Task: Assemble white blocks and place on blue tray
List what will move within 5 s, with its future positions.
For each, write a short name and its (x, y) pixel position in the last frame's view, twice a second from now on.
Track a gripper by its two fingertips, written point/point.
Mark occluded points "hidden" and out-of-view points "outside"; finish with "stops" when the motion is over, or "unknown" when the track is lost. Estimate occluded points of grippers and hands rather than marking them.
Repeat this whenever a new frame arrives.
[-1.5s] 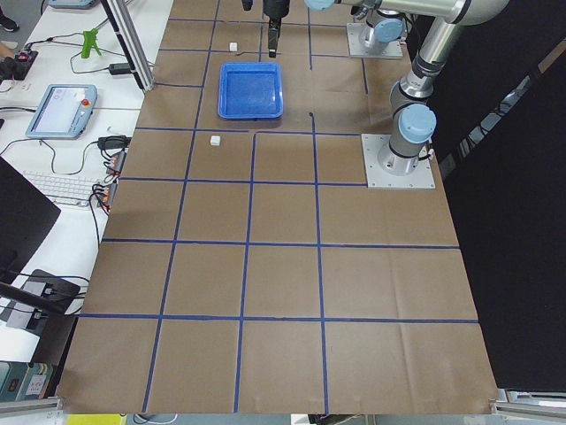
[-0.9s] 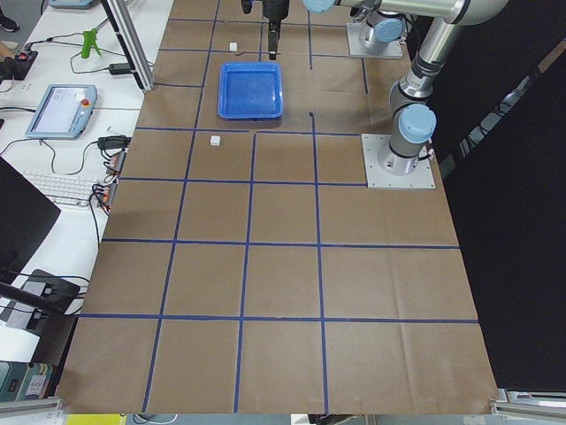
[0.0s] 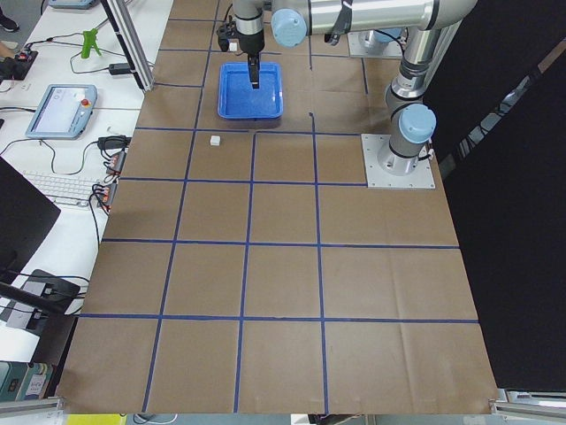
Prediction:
white block: (215, 141) (215, 141) (215, 141) (215, 141) (215, 141) (215, 141) (216, 138) (222, 121) (239, 96) (249, 90) (256, 87)
robot's left gripper: (243, 101)/(243, 83) (228, 120)/(230, 102) (219, 139)/(223, 121) (217, 147)/(221, 130) (216, 151)/(219, 134) (217, 150)/(219, 137) (216, 145)/(218, 139) (222, 124)/(227, 119) (236, 100)/(244, 98) (249, 92)/(256, 92) (255, 93)/(262, 93)
robot's right gripper: outside outside outside outside outside (243, 4)/(223, 5) (246, 26)/(228, 25) (247, 40)/(229, 39) (245, 44)/(227, 43) stops

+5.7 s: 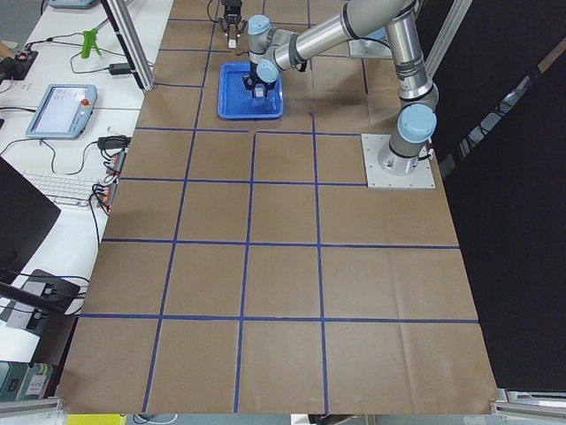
white block: (232, 43) (237, 45) (243, 46) (249, 47) (252, 64) (254, 81) (257, 85) stops
robot's left gripper: (253, 96)/(266, 96) (248, 92)/(268, 91) (256, 80)/(278, 75) (268, 63)/(290, 57) (271, 63)/(286, 51) (275, 61)/(278, 45) (273, 59)/(272, 42) stops
robot's right gripper: (236, 42)/(229, 42) (239, 28)/(232, 28) (250, 32)/(243, 32) (254, 52)/(247, 52) (259, 71)/(251, 70) (259, 82)/(251, 81) (262, 86)/(254, 85) stops

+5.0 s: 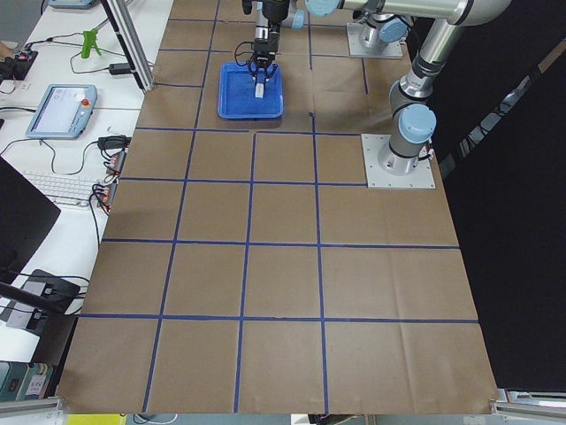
robot's right gripper: (264, 88)/(257, 87) (265, 88)/(257, 87) (265, 89)/(258, 88) (265, 89)/(258, 88) (265, 89)/(258, 88) (265, 89)/(258, 88) (266, 88)/(256, 87) (265, 82)/(246, 78) (259, 61)/(240, 56) (259, 34)/(243, 27) (267, 14)/(259, 5)

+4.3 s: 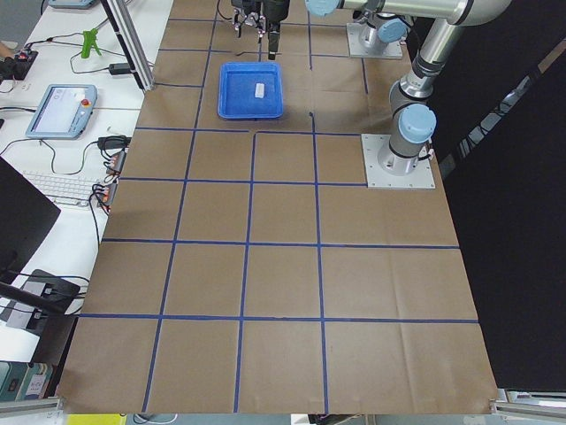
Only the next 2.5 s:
robot's right gripper: (259, 44)/(241, 39) (263, 23)/(251, 14) (270, 4)/outside outside outside outside

